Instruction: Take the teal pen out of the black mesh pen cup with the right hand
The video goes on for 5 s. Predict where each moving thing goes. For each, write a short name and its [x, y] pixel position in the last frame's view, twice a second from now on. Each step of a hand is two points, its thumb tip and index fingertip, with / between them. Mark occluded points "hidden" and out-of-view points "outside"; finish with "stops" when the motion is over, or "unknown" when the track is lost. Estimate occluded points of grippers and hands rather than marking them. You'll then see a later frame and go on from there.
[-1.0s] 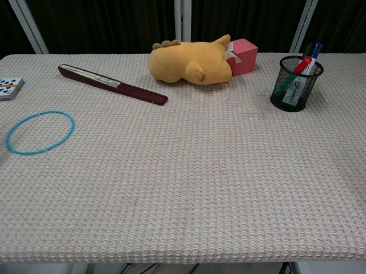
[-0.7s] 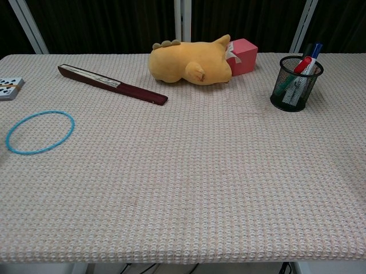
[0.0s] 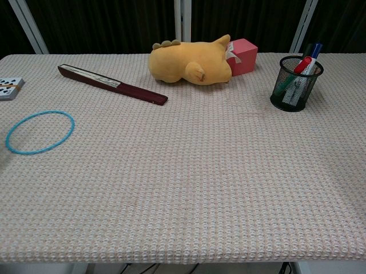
teal pen with red cap: [293, 76] [293, 76] [293, 76] [293, 76] [294, 76] [295, 75] [296, 70] [308, 43] [291, 40] [260, 102] [282, 130]
right robot hand: outside outside [320, 62]/[293, 22] [310, 73]/[291, 47] [301, 74]/[291, 59] [300, 72]/[297, 65] [302, 65]/[300, 60] [315, 34]/[313, 28] [306, 24]/[303, 18] [269, 92]/[264, 84] [292, 115]/[276, 100]

